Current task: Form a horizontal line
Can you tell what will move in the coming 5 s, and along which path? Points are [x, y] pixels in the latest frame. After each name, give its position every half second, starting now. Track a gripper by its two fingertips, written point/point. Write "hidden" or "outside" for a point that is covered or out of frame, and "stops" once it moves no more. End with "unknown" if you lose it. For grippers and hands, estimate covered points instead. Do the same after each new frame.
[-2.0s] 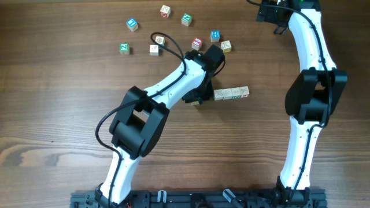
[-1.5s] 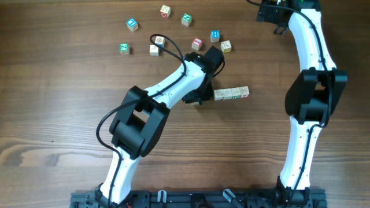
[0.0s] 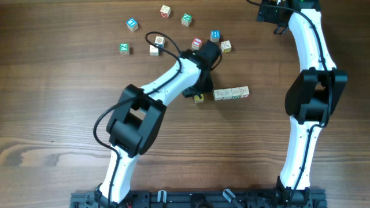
yellow-topped letter block: [199, 97] [199, 97] [203, 98] [208, 97] [210, 97] [210, 97] [210, 97] hidden hidden hidden [210, 96]
robot's left gripper: [192, 93]/[204, 91] [183, 91]/[183, 91] [197, 97]/[197, 97] [203, 102]/[203, 102] [205, 99]/[205, 99] [205, 99]/[205, 99] [205, 99]/[205, 99] [212, 112]/[212, 112] [215, 107]/[215, 107] [215, 105]/[215, 105] [197, 90]/[197, 90]

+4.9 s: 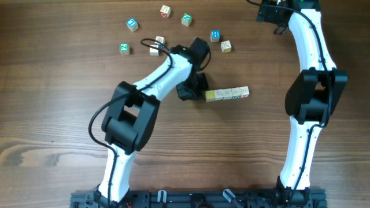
robot's left gripper: [200, 100]/[200, 100] [206, 84]/[206, 84] [207, 87]/[207, 87] [206, 89]/[206, 89] [206, 88]/[206, 88] [166, 82]/[167, 82] [159, 81]/[159, 81] [159, 82]/[159, 82] [159, 82]/[159, 82] [163, 85]/[163, 85] [182, 91]/[182, 91]
robot's right gripper: [262, 14]/[287, 20] [262, 14]/[287, 20] [262, 14]/[287, 20] [262, 14]/[287, 20] [262, 14]/[287, 20] [262, 14]/[287, 20] [262, 14]/[287, 20] [262, 14]/[287, 20] [262, 14]/[287, 20] [260, 14]/[286, 20] [280, 47]/[280, 47]

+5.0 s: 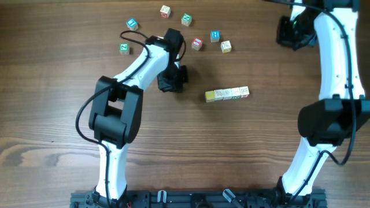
robot's left gripper: [182, 91]/[182, 91] [191, 94]/[191, 94] [201, 97]/[201, 97] [202, 97]/[202, 97] [202, 100]/[202, 100] [204, 98]/[204, 98] [202, 97]/[202, 97] [199, 98]/[199, 98] [199, 95]/[199, 95] [199, 94]/[199, 94] [195, 95]/[195, 95]
robot's right gripper: [280, 47]/[280, 47] [258, 86]/[258, 86] [256, 87]/[258, 87] [249, 91]/[250, 91] [248, 91]/[250, 91] [248, 91]/[250, 92] [246, 92]/[249, 93] [244, 91]/[250, 92] [245, 92]/[250, 93] [245, 94]/[249, 95] [249, 92]/[254, 93]

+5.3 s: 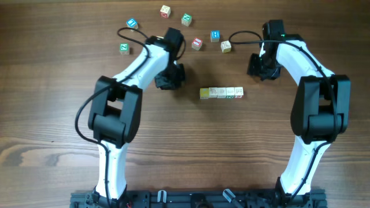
robot's left gripper: [176, 89]/[179, 88] [143, 92]/[166, 83] [135, 64]/[161, 54] [120, 65]/[149, 64] [124, 94]/[150, 94] [119, 123]/[143, 119] [101, 111]/[129, 109] stops
robot's right gripper: [250, 73]/[262, 76] [244, 54]/[268, 60] [244, 44]/[268, 50] [244, 44]/[268, 50] [244, 44]/[268, 50] [244, 44]/[268, 50] [244, 44]/[268, 50] [244, 44]/[268, 50] [245, 42]/[269, 48] outside [294, 40]/[334, 42]

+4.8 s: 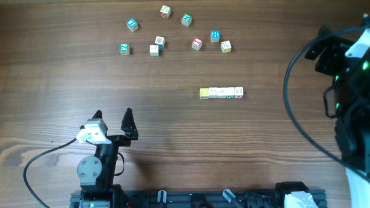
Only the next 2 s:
robot's right gripper: [323, 26]/[368, 38] [267, 72]/[300, 66] [254, 104]/[282, 99] [256, 111]/[286, 103] [258, 110]/[288, 103]

